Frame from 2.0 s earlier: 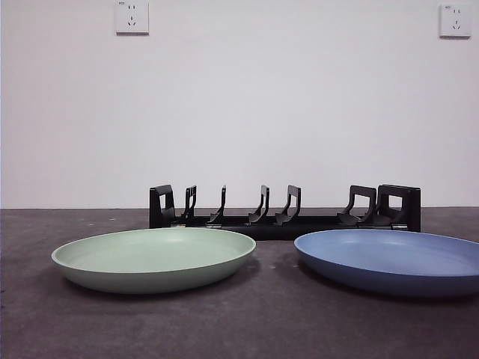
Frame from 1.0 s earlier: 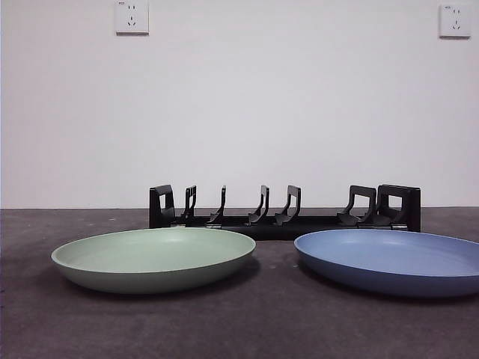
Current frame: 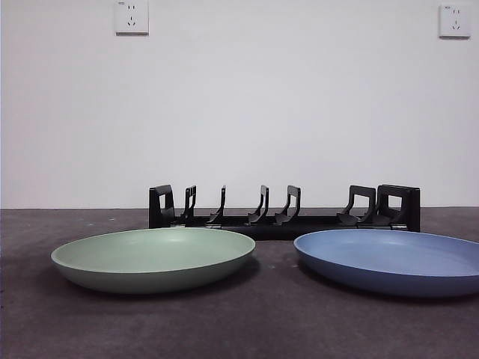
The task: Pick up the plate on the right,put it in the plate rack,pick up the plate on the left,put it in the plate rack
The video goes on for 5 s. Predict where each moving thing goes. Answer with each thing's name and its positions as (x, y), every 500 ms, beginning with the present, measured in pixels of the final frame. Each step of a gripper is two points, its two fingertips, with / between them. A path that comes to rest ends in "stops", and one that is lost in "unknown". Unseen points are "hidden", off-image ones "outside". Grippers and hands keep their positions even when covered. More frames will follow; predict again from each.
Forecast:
blue plate: (398, 262) (398, 262) (398, 262) (395, 262) (385, 200) (348, 56) (314, 26) (311, 28) (281, 35) (240, 33) (224, 64)
left gripper: outside outside (93, 4)/(96, 0) (100, 6)/(104, 0) outside (184, 40)/(204, 0) (209, 44)/(225, 4) (222, 30)/(225, 22) (216, 37)/(219, 31) outside (241, 73)/(243, 69)
right gripper: outside (446, 209)/(478, 217) (449, 244)/(478, 252) (467, 259)/(478, 264) (464, 195)/(471, 198) (432, 46)/(440, 51) (402, 16)/(412, 22) (409, 13)/(421, 25) (374, 0)/(389, 47) outside outside

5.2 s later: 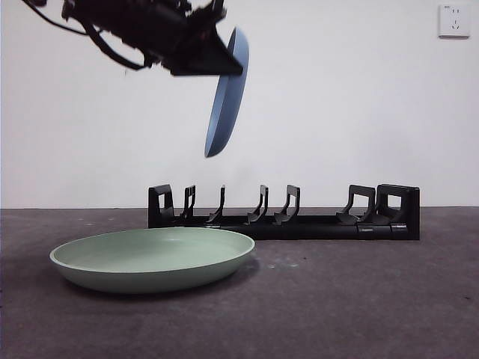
blue plate: (227, 92) (216, 163) (216, 171) stops
left gripper: (241, 73)/(243, 69) (230, 145)/(233, 140) (222, 153)/(228, 147) (193, 89)/(214, 77) outside outside outside outside outside outside outside
right gripper: outside outside outside outside (263, 99)/(311, 128) (248, 164)/(297, 186) (223, 222)/(272, 237) (219, 232)/(253, 240) (223, 240)/(249, 245) (227, 249)/(247, 250) (239, 239)/(244, 236)

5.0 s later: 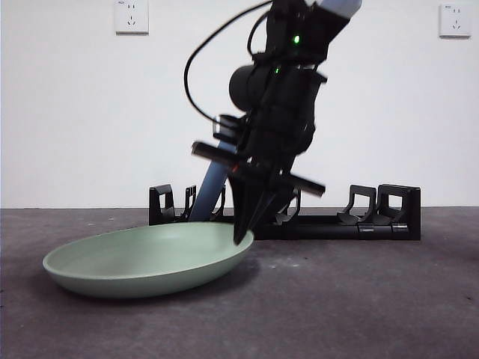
green plate: (148, 260) (211, 126) (261, 61) (269, 28) (263, 18) (272, 31) (292, 31) (311, 40) (297, 94) (282, 124) (284, 148)
left gripper: outside outside outside (166, 57)/(191, 32) (182, 41)/(187, 36) (204, 29)/(209, 23) (222, 19)/(228, 13) outside (318, 87)/(321, 81) (301, 124)/(304, 119) (302, 148)/(305, 143)
right gripper: (237, 244)/(242, 241) (290, 114)/(297, 113) (339, 46)/(346, 48) (348, 24)/(356, 26) outside outside outside outside outside outside outside

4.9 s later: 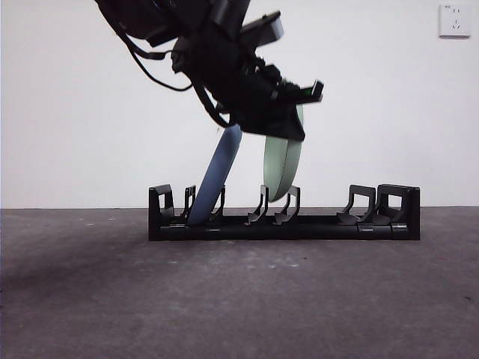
green plate: (284, 141) (284, 164) (286, 166) (291, 170) stops
left gripper: (302, 140)/(305, 135) (300, 166)/(304, 160) (296, 168)/(308, 164) (292, 152)/(320, 152) (275, 72)/(300, 68) (242, 5)/(266, 0) outside outside outside outside outside

